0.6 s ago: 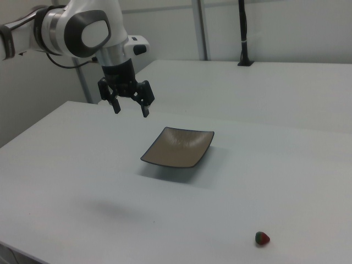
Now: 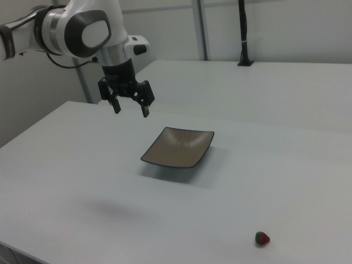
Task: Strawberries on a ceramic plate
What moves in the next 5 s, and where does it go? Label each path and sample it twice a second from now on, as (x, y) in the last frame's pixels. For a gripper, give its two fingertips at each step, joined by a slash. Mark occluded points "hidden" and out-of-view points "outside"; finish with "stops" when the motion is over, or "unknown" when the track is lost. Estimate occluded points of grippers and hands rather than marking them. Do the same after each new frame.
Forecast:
red strawberry: (262, 238) (262, 238) (262, 238) (262, 238) (262, 238) (262, 238) (262, 238) (262, 238) (260, 233) (255, 220) (245, 204)
gripper: (146, 116)/(120, 112) (154, 117)/(125, 118) (176, 126)/(144, 131) (214, 153)/(180, 157) (251, 185)/(216, 187) (272, 211)/(237, 213) (276, 225)/(242, 228) (279, 231)/(248, 235) (269, 239)/(256, 241) (269, 236)/(256, 238) (254, 202)/(241, 204)

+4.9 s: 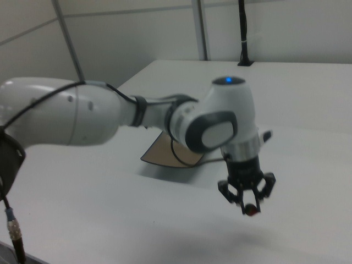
red strawberry: (251, 210) (217, 176) (183, 142) (172, 127) (176, 131) (175, 139) (176, 145) (179, 147) stops
gripper: (258, 209)/(245, 211) (226, 164)/(213, 167) (181, 134)/(170, 135) (177, 125)/(167, 125) (180, 134)/(171, 134) (179, 142)/(171, 143) (179, 146)/(170, 146) (183, 136)/(160, 137) (166, 121)/(139, 121) (144, 113)/(120, 109) (133, 108)/(110, 103)

